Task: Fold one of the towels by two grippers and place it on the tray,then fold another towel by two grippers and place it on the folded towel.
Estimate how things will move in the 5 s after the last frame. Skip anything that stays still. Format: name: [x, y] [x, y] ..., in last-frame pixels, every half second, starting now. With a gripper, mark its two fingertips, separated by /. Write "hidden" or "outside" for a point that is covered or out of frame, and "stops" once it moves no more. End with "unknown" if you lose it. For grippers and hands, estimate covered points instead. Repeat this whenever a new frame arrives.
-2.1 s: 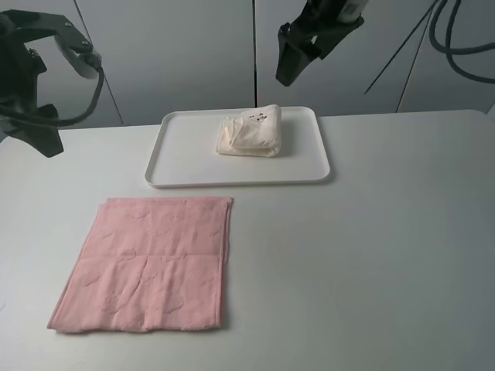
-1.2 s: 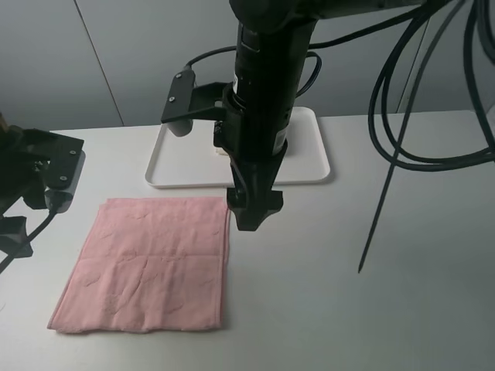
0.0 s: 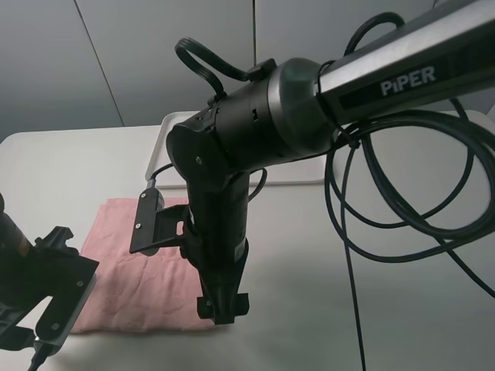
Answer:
left gripper: [48, 318]/[36, 337] [52, 323]/[39, 341] [56, 323]/[42, 343] [56, 325]/[45, 342] [56, 325]/[45, 342] [56, 326]/[46, 340] [55, 327]/[48, 337] [54, 329]/[50, 333] stops
right gripper: [222, 322]/[224, 312] [212, 335]/[215, 321] [210, 339]/[213, 323] [205, 343]/[209, 322] [217, 354]/[220, 325] [216, 355]/[218, 325] [215, 357]/[217, 325] [214, 353]/[216, 325] [213, 345]/[215, 326] [213, 336]/[214, 329] [213, 333]/[214, 330]

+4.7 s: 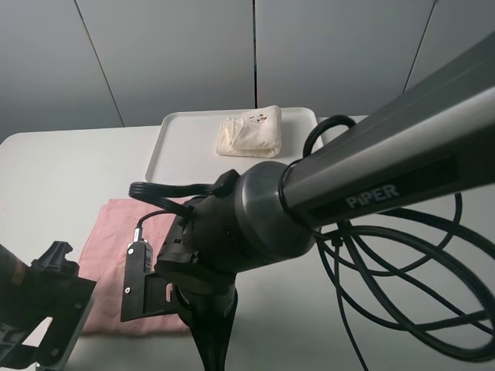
pink towel: [152, 267] [151, 269] [150, 270] [152, 271] [162, 260] [172, 248] [176, 243] [178, 239] stops
left gripper: [53, 329]/[51, 332] [55, 327]/[52, 330] [56, 324]/[54, 327] [60, 314]/[58, 318] [74, 294]/[72, 297] [90, 274]/[88, 277] [100, 252]/[98, 255] [107, 231]/[106, 235] [111, 219]/[104, 222] [114, 222]/[88, 223] [118, 225]/[71, 224]
right gripper: [213, 333]/[214, 330] [213, 333]/[214, 330] [214, 332]/[215, 329] [217, 322]/[218, 319] [228, 292]/[229, 289] [238, 261]/[239, 258] [243, 234]/[244, 231] [246, 212]/[247, 209] [246, 210]/[254, 204] [254, 217]/[285, 200] [262, 224]/[315, 195]

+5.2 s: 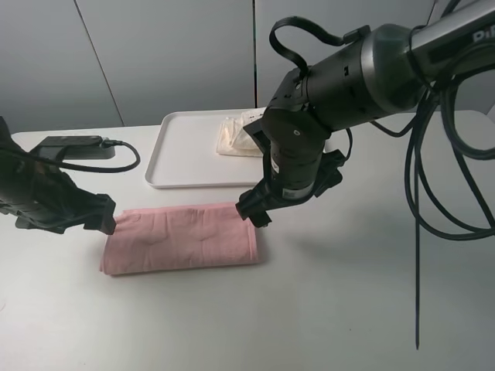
left gripper: [111, 233]/[61, 233] [106, 246]/[54, 247] [110, 246]/[61, 246] [112, 245]/[63, 246] [114, 244]/[64, 245] [116, 244]/[68, 246] stops
right gripper: [262, 226]/[318, 195] [263, 229]/[317, 197] [264, 231]/[315, 198] [263, 233]/[314, 199] [263, 234]/[314, 201] [263, 235]/[313, 201] [254, 236]/[306, 206] [236, 238]/[290, 215] [231, 245]/[281, 225] [231, 246]/[266, 232] [233, 238]/[250, 231]

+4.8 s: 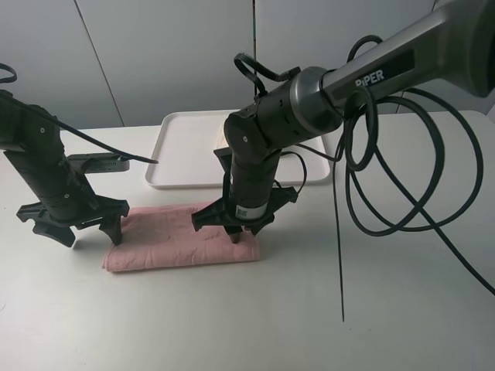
pink towel: [183, 237] [182, 236] [181, 235] [171, 235] [160, 236] [155, 237] [152, 238] [152, 237] stops
right gripper: [235, 242]/[254, 233] [231, 234]/[246, 228] [228, 227]/[239, 222] [194, 226]/[203, 223] [163, 225]/[171, 222] [146, 224]/[154, 222] [131, 228]/[145, 226] [118, 230]/[147, 225] [107, 228]/[149, 219] [100, 227]/[153, 214] [126, 241]/[174, 220]

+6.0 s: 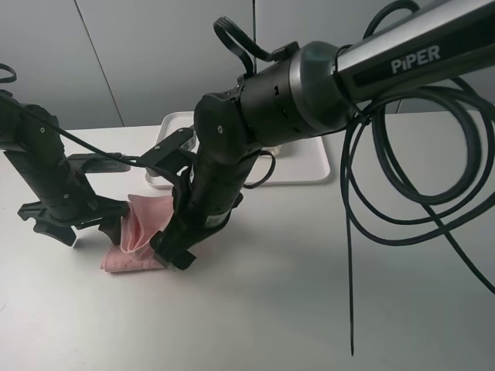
pink towel: [152, 233] [150, 236] [149, 237] [149, 238] [149, 238] [149, 238] [149, 239] [149, 243] [142, 250] [149, 193] [170, 132]
left gripper: [118, 244]/[71, 246] [118, 245]/[71, 247] [110, 229]/[64, 229] [88, 195]/[38, 192] [68, 164]/[17, 164] [71, 156]/[23, 158] [67, 155]/[19, 155] [68, 154]/[20, 155] [68, 153]/[21, 155] [62, 144]/[11, 146] [52, 127]/[1, 130]
right gripper: [176, 267]/[215, 232] [140, 268]/[177, 237] [120, 265]/[160, 238] [131, 248]/[178, 227] [150, 228]/[204, 216] [150, 227]/[202, 216] [155, 233]/[199, 224] [160, 235]/[188, 228] [160, 238]/[174, 232] [162, 181]/[171, 176] [177, 122]/[185, 117]

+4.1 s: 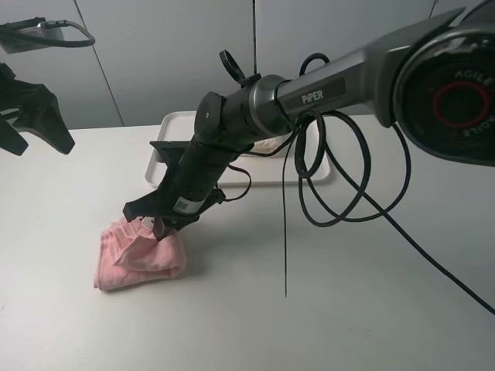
pink towel: [140, 253] [152, 174] [180, 126] [222, 102] [244, 97] [252, 105] [257, 112] [258, 118] [260, 113] stops
left gripper: [68, 153]/[21, 155] [59, 141]/[7, 144] [50, 120]/[1, 124] [40, 91]/[0, 96] [36, 78]/[0, 83] [38, 78]/[0, 82] [39, 77]/[0, 82] [39, 77]/[0, 82] [38, 78]/[0, 83] outside outside
right gripper: [159, 239]/[170, 233] [163, 163]/[172, 158] [187, 116]/[195, 112] [227, 94]/[235, 89] [250, 89]/[258, 85] [260, 99]/[268, 95] [260, 108]/[278, 103] [255, 117]/[289, 110] [264, 79]/[307, 67] [301, 58]/[357, 42] outside

